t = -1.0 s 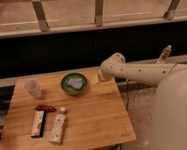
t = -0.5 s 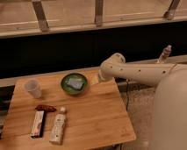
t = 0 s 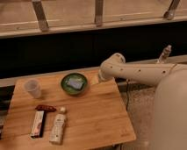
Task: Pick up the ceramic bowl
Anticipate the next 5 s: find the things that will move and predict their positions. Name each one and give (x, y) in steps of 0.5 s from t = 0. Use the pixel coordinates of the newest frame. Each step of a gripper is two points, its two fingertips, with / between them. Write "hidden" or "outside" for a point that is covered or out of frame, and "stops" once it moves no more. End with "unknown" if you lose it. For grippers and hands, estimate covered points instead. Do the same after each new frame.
blue sponge: (75, 84) (75, 84) (75, 84) (75, 84) (75, 84) (75, 84) (75, 84) (75, 85) (75, 86) (76, 88) (74, 85)
robot's right gripper: (92, 84)/(108, 78) (92, 84)/(108, 78) (92, 84)/(108, 78) (89, 83)/(104, 77) (79, 83)/(93, 76) (79, 84)/(93, 78) (80, 88)/(93, 83) (82, 88)/(87, 86) (84, 87)/(85, 87) (86, 81)/(86, 80) (84, 76)/(84, 75)

